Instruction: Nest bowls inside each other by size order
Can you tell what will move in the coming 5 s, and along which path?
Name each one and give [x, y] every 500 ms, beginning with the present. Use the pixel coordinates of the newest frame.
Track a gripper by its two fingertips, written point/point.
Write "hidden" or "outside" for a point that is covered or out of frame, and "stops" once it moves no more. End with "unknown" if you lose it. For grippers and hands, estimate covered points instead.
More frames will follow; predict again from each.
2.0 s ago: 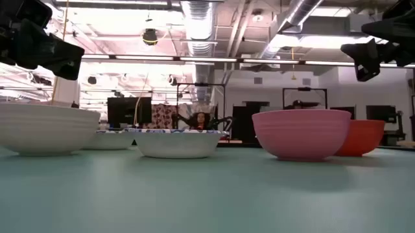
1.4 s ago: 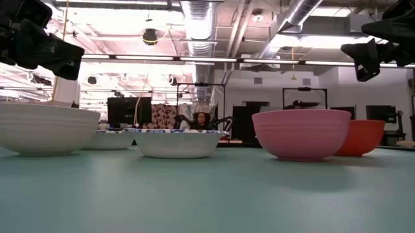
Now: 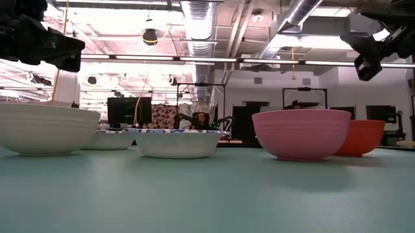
robot's left gripper: [82, 46]/[82, 46] [84, 46]/[84, 46] [100, 17]/[100, 17] [101, 22]/[101, 22] [103, 27]/[103, 24] [103, 9]/[104, 4] [104, 4]/outside [103, 8]/[104, 3] [102, 12]/[103, 8] [101, 16]/[102, 12] [101, 17]/[102, 13]
robot's right gripper: [360, 15]/[341, 40] [353, 15]/[336, 39] [336, 6]/[328, 24] [296, 3]/[300, 11] [273, 6]/[278, 10] [239, 50]/[250, 57] [226, 102]/[238, 107] [212, 121]/[224, 126] [211, 136]/[224, 141] [216, 140]/[217, 140] [221, 110]/[221, 110]

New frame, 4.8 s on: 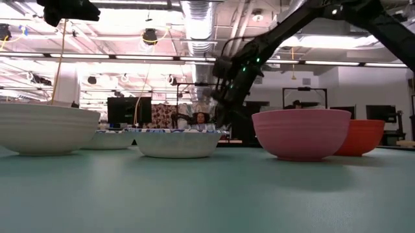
blue-patterned paper bowl: [198, 133] [228, 95] [262, 105] [278, 123] [280, 140] stops
robot's right gripper: [216, 131]/[216, 131] [254, 87]/[254, 87] [285, 92]/[285, 92] [303, 116]/[303, 116] [309, 137]/[310, 137] [307, 137]/[311, 138] [305, 135]/[313, 139] [301, 110]/[310, 115] [262, 69]/[268, 78] [221, 76]/[226, 87] [212, 117]/[219, 125]

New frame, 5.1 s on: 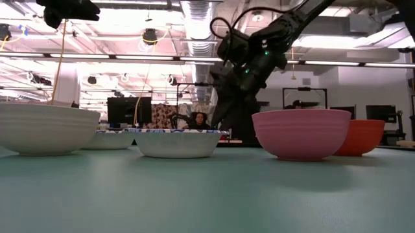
blue-patterned paper bowl: [177, 143] [178, 141] [181, 137] [181, 137] [180, 128] [178, 115] [177, 93] [183, 84] [194, 90] [212, 92] [241, 93]
robot's left gripper: [101, 16]/[101, 11] [101, 17]/[101, 12] [100, 18]/[101, 14] [100, 18]/[101, 14] [99, 22]/[99, 17] [99, 22]/[99, 17] [99, 22]/[99, 17] [99, 22]/[99, 17] [99, 22]/[99, 17] [97, 26]/[97, 22] [96, 26]/[97, 22]
robot's right gripper: [212, 122]/[219, 130] [211, 133]/[219, 140] [212, 137]/[217, 142] [213, 138]/[215, 141] [214, 138]/[214, 139] [203, 110]/[203, 110] [208, 85]/[209, 86] [210, 82]/[211, 83] [218, 90]/[219, 91] [233, 92]/[234, 93] [262, 85]/[262, 86]

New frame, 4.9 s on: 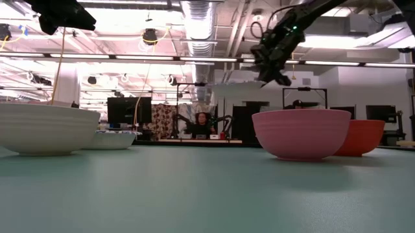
blue-patterned paper bowl: [237, 91] [258, 98] [280, 104] hidden hidden hidden hidden hidden hidden [281, 138] [280, 140]
robot's right gripper: [256, 88]/[257, 89] [289, 82]/[290, 83] [301, 100]/[302, 101] [304, 116]/[305, 117] [309, 125]/[310, 125] [310, 129]/[311, 129] [310, 129]/[311, 129] [308, 127]/[309, 128] [308, 128]/[309, 129] [309, 130]/[310, 131] [308, 130]/[312, 132]

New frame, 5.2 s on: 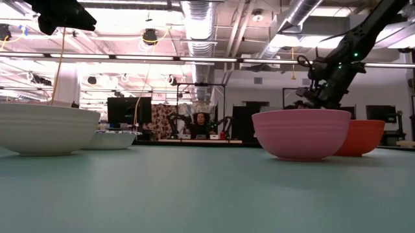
blue-patterned paper bowl: [106, 140] [106, 140] [106, 140] [106, 140] [106, 140] [106, 140] [105, 140] [104, 140] [104, 140] [105, 137] [112, 130]
robot's left gripper: [97, 27]/[98, 22] [97, 27]/[98, 22] [97, 27]/[98, 22] [104, 41]/[106, 38] [112, 84]/[115, 84] [99, 118]/[103, 118] [96, 133]/[101, 134] [100, 125]/[105, 126] [100, 130]/[105, 131] [99, 130]/[104, 131] [104, 135]/[109, 134]
robot's right gripper: [306, 130]/[313, 133] [307, 128]/[317, 133] [294, 97]/[302, 103] [262, 64]/[268, 72] [259, 60]/[264, 69] [260, 62]/[265, 70] [261, 62]/[266, 71] [261, 61]/[265, 69] [258, 72]/[263, 80] [257, 70]/[261, 78] [255, 66]/[259, 75]

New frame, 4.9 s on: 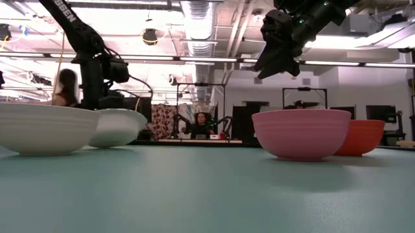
blue-patterned paper bowl: [112, 128] [116, 139] [123, 140] [123, 140] [125, 140] [136, 137] [167, 113] [183, 93] [186, 92] [187, 95] [198, 94]
robot's left gripper: [98, 137]/[104, 136] [106, 131]/[111, 131] [114, 131]/[118, 129] [110, 134]/[114, 131] [104, 140]/[108, 138] [118, 133]/[118, 133] [152, 108]/[153, 108] [169, 88]/[169, 88] [169, 89]/[169, 89] [168, 89]/[168, 89] [166, 94]/[169, 91]
robot's right gripper: [255, 67]/[259, 76] [255, 66]/[258, 75] [255, 66]/[258, 75] [255, 66]/[258, 75] [254, 66]/[258, 75] [257, 79]/[264, 86] [247, 67]/[254, 76] [224, 66]/[230, 78] [217, 83]/[224, 97] [218, 86]/[222, 93] [220, 89]/[220, 89]

